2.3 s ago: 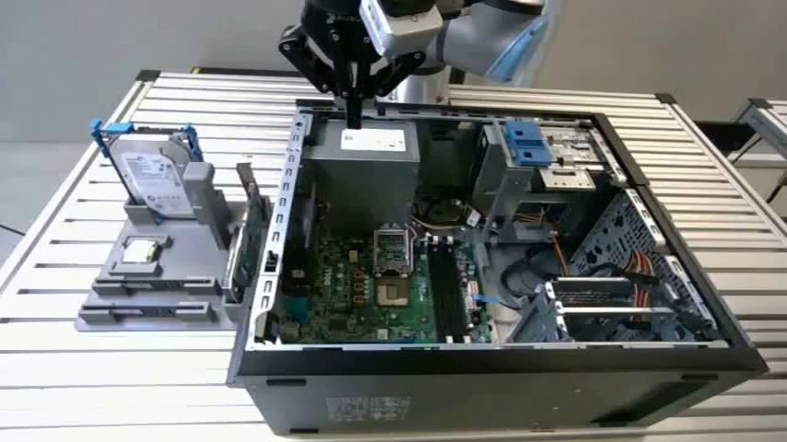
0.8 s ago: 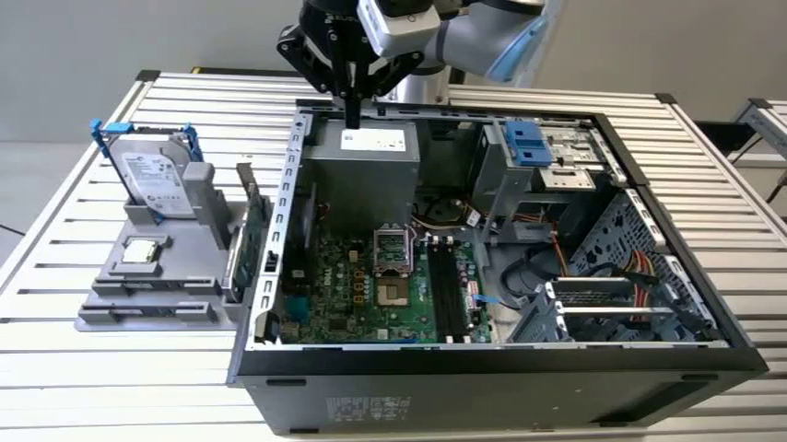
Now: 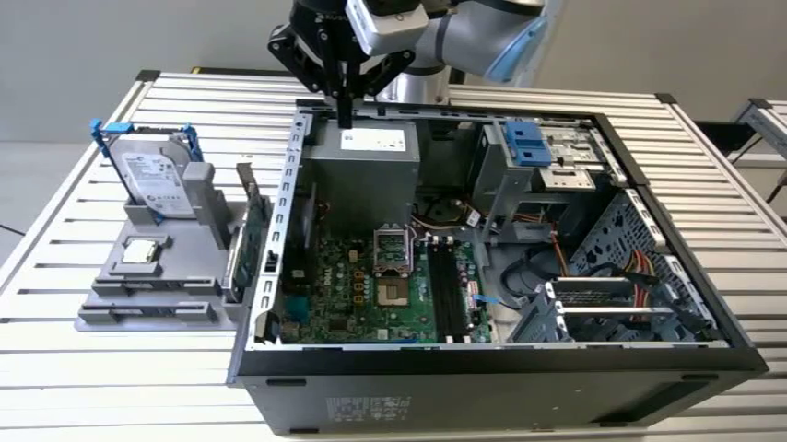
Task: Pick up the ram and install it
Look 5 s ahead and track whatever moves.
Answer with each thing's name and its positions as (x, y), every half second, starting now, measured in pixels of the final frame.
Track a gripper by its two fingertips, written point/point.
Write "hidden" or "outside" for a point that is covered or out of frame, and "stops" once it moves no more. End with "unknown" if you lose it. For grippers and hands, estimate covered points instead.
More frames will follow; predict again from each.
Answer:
gripper: (346, 123)/(346, 123) (343, 122)/(343, 122) (340, 122)/(340, 122) (338, 122)/(338, 122) (336, 122)/(336, 122) (333, 122)/(333, 122) (330, 122)/(330, 122) (327, 121)/(327, 121) (324, 121)/(324, 121) stops

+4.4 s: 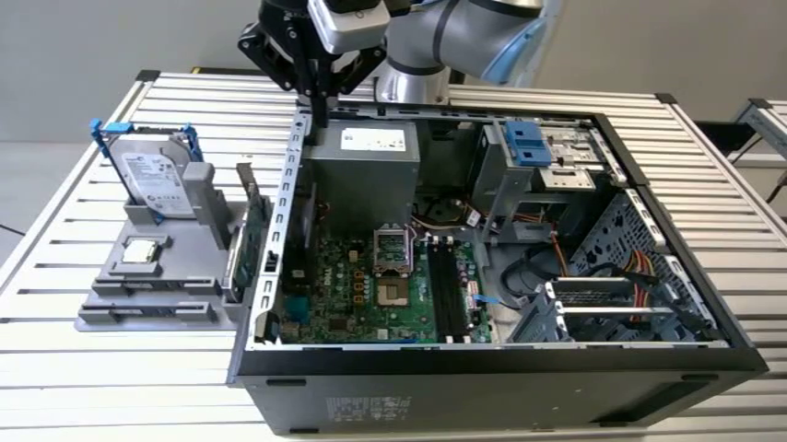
gripper: (322, 121)/(322, 121) (320, 121)/(320, 121) (318, 121)/(318, 121) (316, 121)/(316, 121) (314, 121)/(314, 121) (312, 121)/(312, 121) (309, 121)/(309, 121) (307, 121)/(307, 121) (305, 120)/(305, 120) stops

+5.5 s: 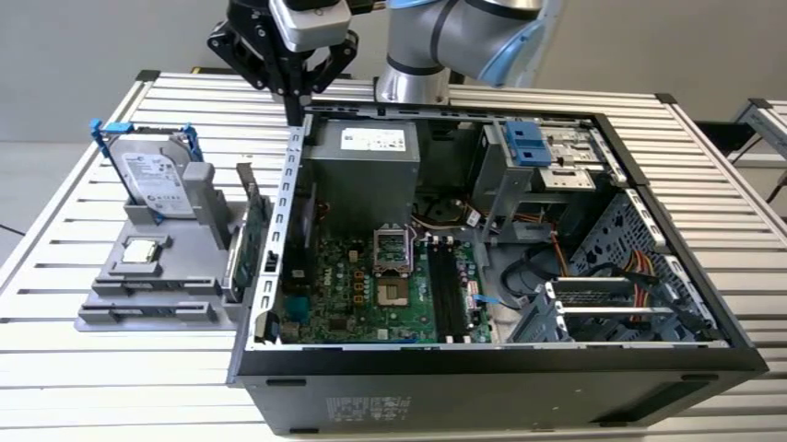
gripper: (298, 120)/(298, 120) (294, 120)/(294, 120) (289, 120)/(289, 120) (286, 120)/(286, 120) (282, 119)/(282, 119) (277, 119)/(277, 119) (272, 119)/(272, 119) (268, 118)/(268, 118) (263, 118)/(263, 118) (258, 118)/(258, 118) (252, 118)/(252, 118)

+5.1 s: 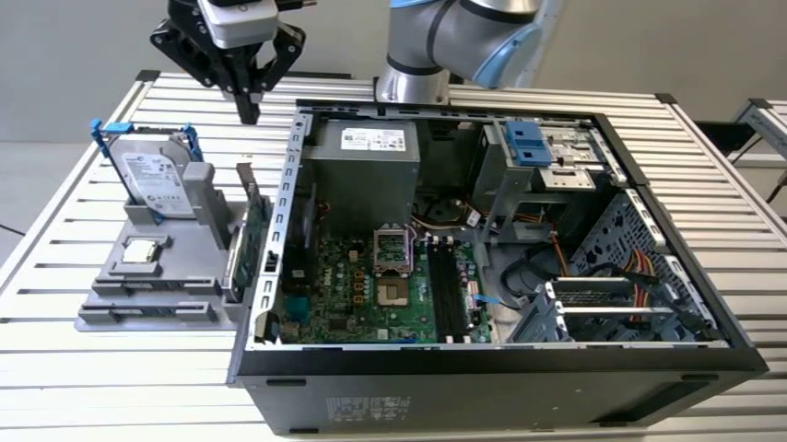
gripper: (251, 118)/(251, 118) (245, 118)/(245, 118) (238, 117)/(238, 117) (231, 117)/(231, 117) (224, 117)/(224, 117) (217, 117)/(217, 117) (210, 117)/(210, 117) (203, 116)/(203, 116) (196, 116)/(196, 116) (189, 116)/(189, 116) (182, 116)/(182, 116)

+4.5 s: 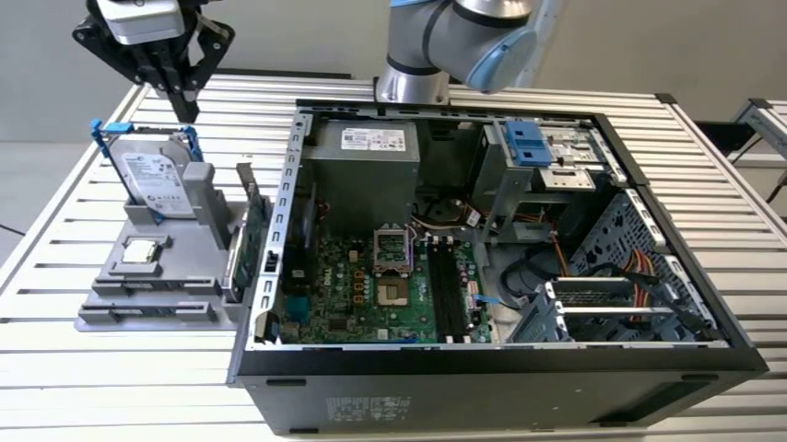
gripper: (189, 116)/(189, 116) (182, 116)/(182, 116) (176, 115)/(176, 115) (170, 115)/(170, 115) (164, 115)/(164, 115) (158, 115)/(158, 115) (152, 114)/(152, 114) (146, 114)/(146, 114) (140, 114)/(140, 114) (134, 114)/(134, 114) (128, 113)/(128, 113)

